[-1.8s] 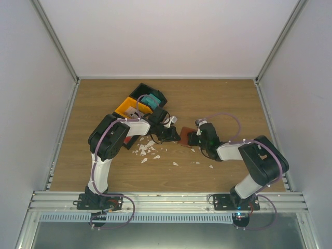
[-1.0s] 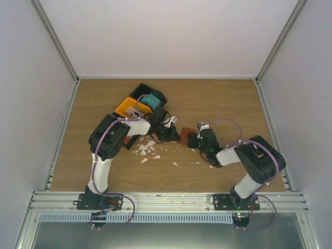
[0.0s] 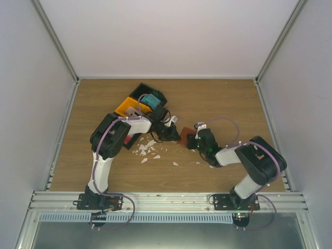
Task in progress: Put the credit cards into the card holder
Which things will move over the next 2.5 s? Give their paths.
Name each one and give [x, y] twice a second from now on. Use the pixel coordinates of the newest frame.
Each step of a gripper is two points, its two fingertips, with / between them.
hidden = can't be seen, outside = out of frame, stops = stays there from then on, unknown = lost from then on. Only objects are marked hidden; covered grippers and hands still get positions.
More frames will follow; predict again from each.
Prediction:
robot's left gripper: [179, 140]/[181, 140] [179, 140]/[181, 140] [180, 137]/[184, 137] [164, 118]/[176, 120] [129, 104]/[148, 111] [110, 105]/[130, 112]
robot's right gripper: [187, 137]/[187, 137] [187, 134]/[187, 134] [186, 128]/[195, 128] [206, 116]/[223, 118] [233, 113]/[256, 119] [248, 117]/[271, 125]

